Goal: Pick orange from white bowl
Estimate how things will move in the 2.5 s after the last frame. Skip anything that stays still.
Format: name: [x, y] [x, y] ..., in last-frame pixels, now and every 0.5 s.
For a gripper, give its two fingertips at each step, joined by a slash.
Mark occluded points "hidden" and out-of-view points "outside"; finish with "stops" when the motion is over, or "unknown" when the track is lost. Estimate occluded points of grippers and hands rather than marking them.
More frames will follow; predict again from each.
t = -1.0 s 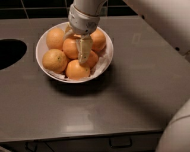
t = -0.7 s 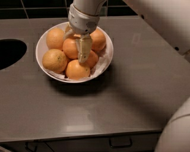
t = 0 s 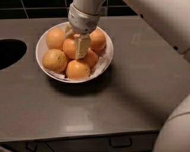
orange: [74, 47] [74, 47] [74, 47] [77, 44] [80, 37] [81, 33]
robot gripper: [78, 58]/[67, 44] [78, 58]/[67, 44] [78, 58]/[67, 44] [81, 55]/[69, 40] [84, 49]/[72, 33] [85, 46]/[72, 29]

